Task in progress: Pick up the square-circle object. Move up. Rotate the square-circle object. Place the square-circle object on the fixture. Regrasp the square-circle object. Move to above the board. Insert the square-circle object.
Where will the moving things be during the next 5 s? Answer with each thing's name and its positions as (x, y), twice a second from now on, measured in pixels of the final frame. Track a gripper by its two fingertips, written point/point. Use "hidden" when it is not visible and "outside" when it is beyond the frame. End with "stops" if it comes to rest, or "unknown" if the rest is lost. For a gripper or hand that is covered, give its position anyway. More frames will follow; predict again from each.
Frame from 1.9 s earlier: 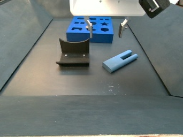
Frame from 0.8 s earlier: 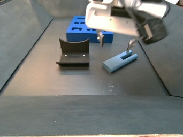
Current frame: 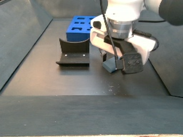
light blue square-circle object: (120, 61) (121, 61) (120, 59) (122, 61) (124, 56) (127, 46) (130, 46) (134, 47) (137, 49) (138, 53) (137, 56)
gripper: (105, 62)/(123, 71) (108, 64)/(119, 70) (108, 63)/(116, 67) (110, 65)/(118, 69) (111, 59)/(120, 63) (114, 50)/(124, 54) (118, 49)/(127, 54) (120, 49)/(125, 54) (121, 48)/(123, 55) (123, 49)/(121, 54) (125, 49)/(120, 54)

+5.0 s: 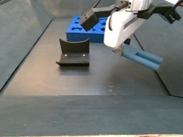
light blue square-circle object: (137, 56) (136, 58) (131, 59) (128, 60) (125, 67) (122, 74) stops
gripper: (125, 49)/(120, 54) (126, 50)/(118, 53) (127, 51)/(117, 52) (127, 53)/(117, 53) (125, 62)/(115, 63) (130, 62)/(109, 63) (133, 52)/(111, 53) (136, 41)/(113, 44) (132, 42)/(115, 49) (129, 41)/(119, 51) (125, 40)/(123, 53)

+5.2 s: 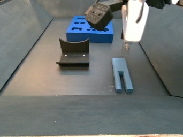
light blue square-circle object: (122, 74) (122, 74) (122, 74) (122, 74) (122, 74) (122, 74) (122, 74) (122, 74) (123, 74) (125, 67) (129, 55)
gripper: (123, 39)/(125, 53) (119, 40)/(130, 53) (116, 40)/(133, 52) (113, 42)/(136, 50) (112, 44)/(136, 47) (112, 46)/(136, 46) (112, 53)/(134, 53) (110, 62)/(131, 62) (115, 66)/(124, 66) (116, 57)/(126, 58) (118, 49)/(128, 49)

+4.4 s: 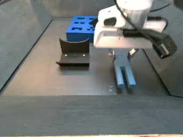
light blue square-circle object: (124, 70) (128, 58) (132, 46) (136, 31) (124, 30) (109, 31) (95, 24) (83, 19) (76, 19) (76, 19) (76, 25)
gripper: (116, 60)/(125, 60) (117, 50)/(128, 50) (120, 37)/(131, 37) (123, 22)/(136, 23) (109, 25)/(120, 25) (97, 26)/(108, 27) (87, 27)/(98, 28) (76, 12)/(87, 12) (69, 10)/(79, 10) (70, 8)/(80, 8) (71, 9)/(81, 9)

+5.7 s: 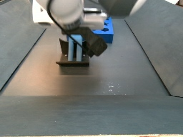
gripper: (71, 32)/(80, 32) (64, 25)/(85, 26) (61, 7)/(84, 8) (70, 7)/(94, 7) (84, 7)/(107, 7) (94, 20)/(113, 23) (94, 28)/(111, 33) (96, 30)/(109, 34) (97, 32)/(105, 32) (101, 34)/(104, 28) (102, 35)/(104, 29)

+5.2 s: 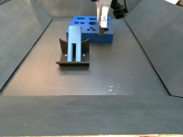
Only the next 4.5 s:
gripper: (102, 35)/(104, 29) (99, 34)/(102, 28) (92, 34)/(93, 28) (87, 34)/(87, 28) (83, 34)/(82, 29) (80, 34)/(79, 29) (78, 34)/(76, 29) (76, 34)/(74, 29) stops

